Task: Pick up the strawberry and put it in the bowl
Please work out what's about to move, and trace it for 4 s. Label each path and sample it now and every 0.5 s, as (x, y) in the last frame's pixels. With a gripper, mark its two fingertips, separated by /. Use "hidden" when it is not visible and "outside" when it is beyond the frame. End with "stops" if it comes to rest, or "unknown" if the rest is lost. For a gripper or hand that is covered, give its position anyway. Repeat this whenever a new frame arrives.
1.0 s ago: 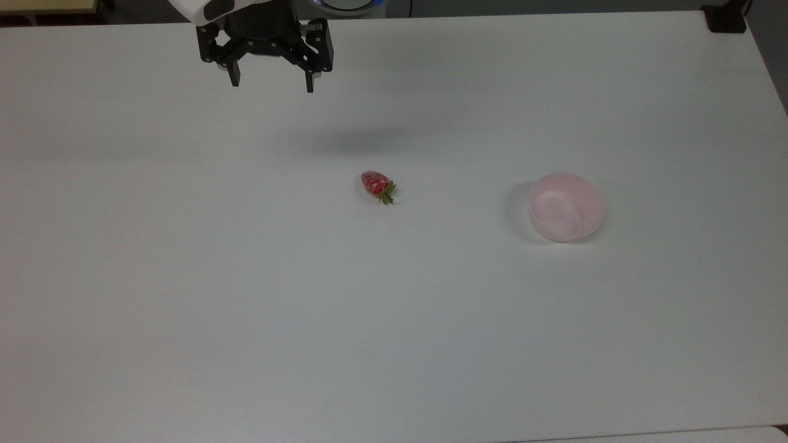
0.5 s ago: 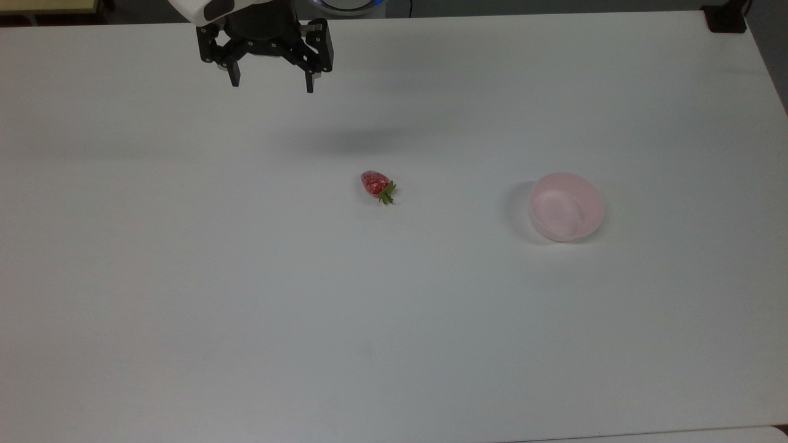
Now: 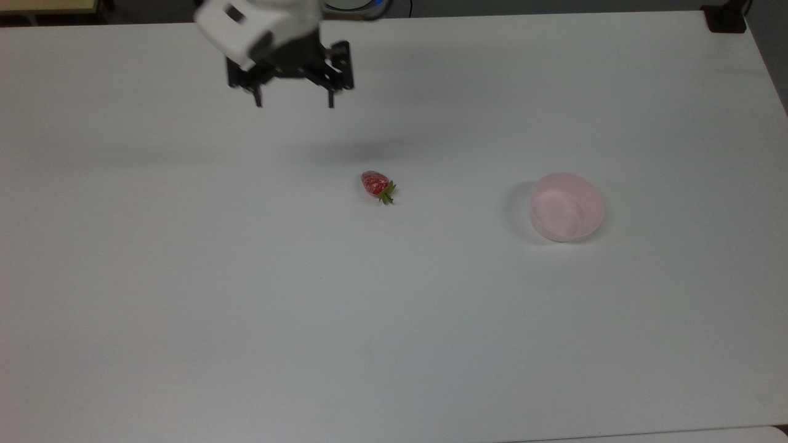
red strawberry: (378, 187) (378, 187) (376, 187) (376, 189) (383, 190) (435, 181) (538, 189) (567, 216) (561, 210)
black two-finger gripper: (259, 106)/(331, 107) (327, 166)/(381, 154) (345, 192)/(394, 178) (355, 197)/(396, 181) (364, 198)/(398, 183) (417, 189)/(448, 176) (520, 194)/(550, 184) (544, 207)/(587, 202) (515, 188)/(579, 185)

